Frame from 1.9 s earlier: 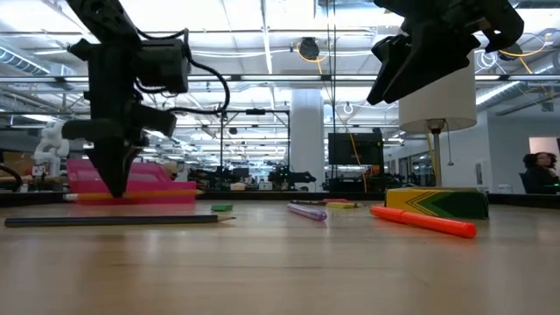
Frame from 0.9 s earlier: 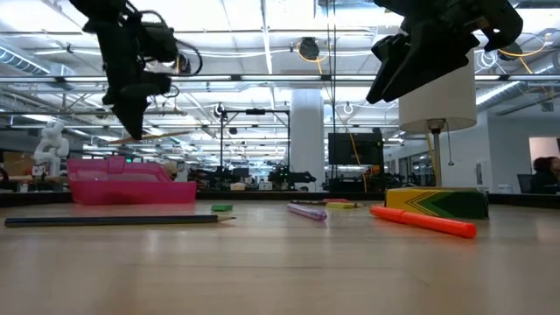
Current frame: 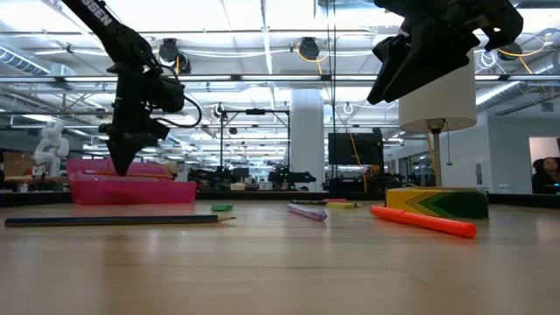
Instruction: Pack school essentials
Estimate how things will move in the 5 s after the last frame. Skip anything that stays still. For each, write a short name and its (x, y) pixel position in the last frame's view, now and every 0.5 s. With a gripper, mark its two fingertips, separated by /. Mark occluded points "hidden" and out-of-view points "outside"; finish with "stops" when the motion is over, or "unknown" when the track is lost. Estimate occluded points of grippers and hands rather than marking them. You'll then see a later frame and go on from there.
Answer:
black pencil: (326, 204) (326, 204) (326, 204) (326, 204) (326, 204) (326, 204) (325, 203) (323, 203) (318, 202) (309, 175) (304, 152)
robot's left gripper: (120, 174)/(121, 175) (114, 173)/(119, 176) (142, 129)/(148, 131) (183, 98)/(186, 96) (188, 93)/(192, 89) (194, 88)/(197, 84) (198, 84)/(201, 80) (198, 84)/(201, 79) (198, 84)/(201, 79) (216, 106)/(217, 103) (255, 107)/(258, 110)
robot's right gripper: (385, 96)/(373, 98) (386, 96)/(374, 99) (355, 108)/(355, 109) (337, 133)/(342, 132) (326, 175)/(333, 173) (330, 198)/(338, 197) (333, 202)/(336, 201) (333, 201)/(334, 201) (327, 198)/(328, 198) (315, 173)/(315, 172) (313, 142)/(313, 142)

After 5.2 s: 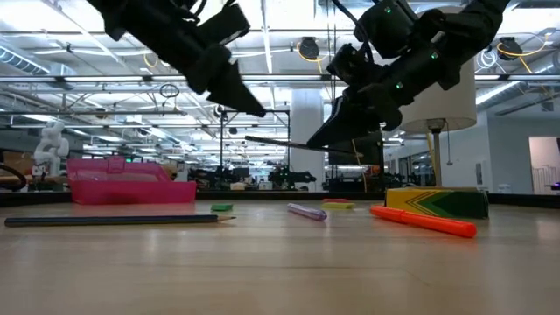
black pencil: (304, 146) (304, 145) (303, 144) (303, 144) (285, 146) (267, 149) (208, 143) (156, 142) (140, 160) (138, 172) (140, 174)
robot's left gripper: (264, 112)/(266, 115) (265, 134)/(267, 139) (265, 137)/(267, 143) (264, 141)/(265, 143) (260, 146)/(260, 147) (237, 143)/(237, 143) (175, 111)/(176, 111) (127, 129)/(128, 130) (117, 147)/(118, 148) (121, 160)/(122, 161) (120, 161)/(122, 163)
robot's right gripper: (314, 143)/(314, 143) (312, 140)/(312, 140) (311, 140)/(311, 140) (311, 138)/(311, 138) (311, 138)/(310, 137) (334, 105)/(334, 105) (364, 108)/(362, 109) (373, 108)/(369, 111) stops

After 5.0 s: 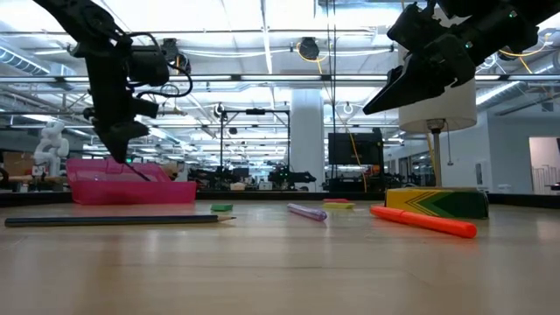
robot's left gripper: (120, 161)/(122, 163) (120, 157)/(125, 162) (166, 149)/(170, 150) (181, 141)/(184, 141) (181, 140)/(184, 139) (188, 135)/(192, 134) (189, 135)/(192, 134) (191, 134)/(193, 133) (193, 132)/(196, 131) (196, 130)/(198, 129) (213, 111)/(215, 109)
robot's right gripper: (373, 105)/(367, 107) (372, 105)/(367, 107) (369, 126)/(369, 124) (390, 175)/(385, 172) (380, 186)/(373, 180) (371, 163)/(363, 158) (383, 191)/(369, 187) (389, 204)/(375, 201) (382, 206)/(380, 205) (371, 183)/(369, 182) (337, 101)/(336, 101)

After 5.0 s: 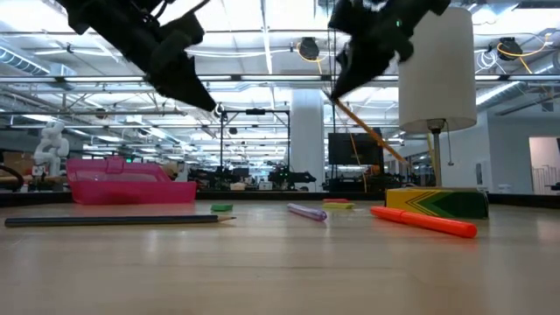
yellow pencil: (367, 128) (338, 81) (310, 35) hidden hidden hidden hidden hidden (205, 56) (160, 121) (130, 159)
robot's left gripper: (214, 109)/(216, 107) (229, 73)/(229, 67) (269, 67)/(271, 61) (289, 48)/(291, 36) (302, 17)/outside outside outside outside (171, 69)/(172, 69) (134, 122)/(135, 122) (101, 138)/(102, 139)
robot's right gripper: (334, 94)/(334, 95) (311, 17)/(311, 18) outside outside outside outside outside outside outside/(351, 14) outside/(357, 13) outside/(357, 12)

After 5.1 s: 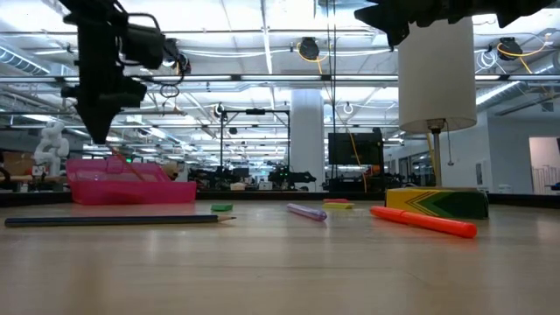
yellow pencil: (126, 163) (130, 168) (138, 166) hidden hidden hidden hidden hidden hidden hidden hidden
black pencil: (120, 220) (120, 220) (120, 220) (120, 220) (120, 220) (120, 220) (120, 220) (120, 220) (120, 220) (117, 220) (124, 206)
robot's left gripper: (100, 144)/(101, 145) (106, 151)/(107, 152) (115, 150)/(116, 151) (112, 146)/(116, 150) (161, 127)/(163, 128) (175, 101)/(176, 101) (155, 100)/(154, 99) (156, 95)/(154, 94) (164, 89)/(163, 88) stops
robot's right gripper: outside/(357, 12) outside/(357, 12) outside/(357, 12) outside/(357, 12) (346, 46)/(341, 59) (303, 91)/(296, 100) (230, 147)/(227, 149) (214, 169)/(212, 173) (211, 213)/(210, 211) (216, 217)/(216, 216) (221, 217)/(220, 216)

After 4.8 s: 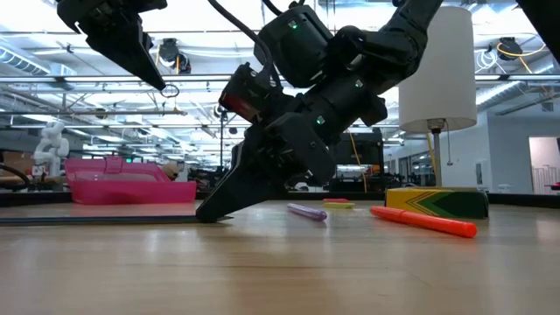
black pencil: (114, 220) (138, 185) (163, 150) (219, 117) (229, 106) (238, 95) (238, 94) (210, 116) (171, 120) (154, 134) (150, 145)
robot's left gripper: (164, 89)/(163, 88) (164, 89)/(163, 87) (174, 68)/(170, 61) (182, 98)/(174, 91) (188, 106)/(183, 100) (189, 102)/(187, 100) (186, 101)/(185, 101) (159, 116)/(158, 115) (129, 117)/(129, 118) (119, 128)/(119, 128) (119, 137)/(120, 138)
robot's right gripper: (219, 219)/(219, 219) (224, 185)/(224, 185) (242, 146)/(241, 147) (279, 112)/(279, 112) (298, 90)/(297, 90) (297, 90)/(297, 90) (297, 91)/(295, 91) (300, 96)/(299, 93) (318, 111)/(314, 106) (328, 105)/(319, 101) (330, 47)/(320, 53)

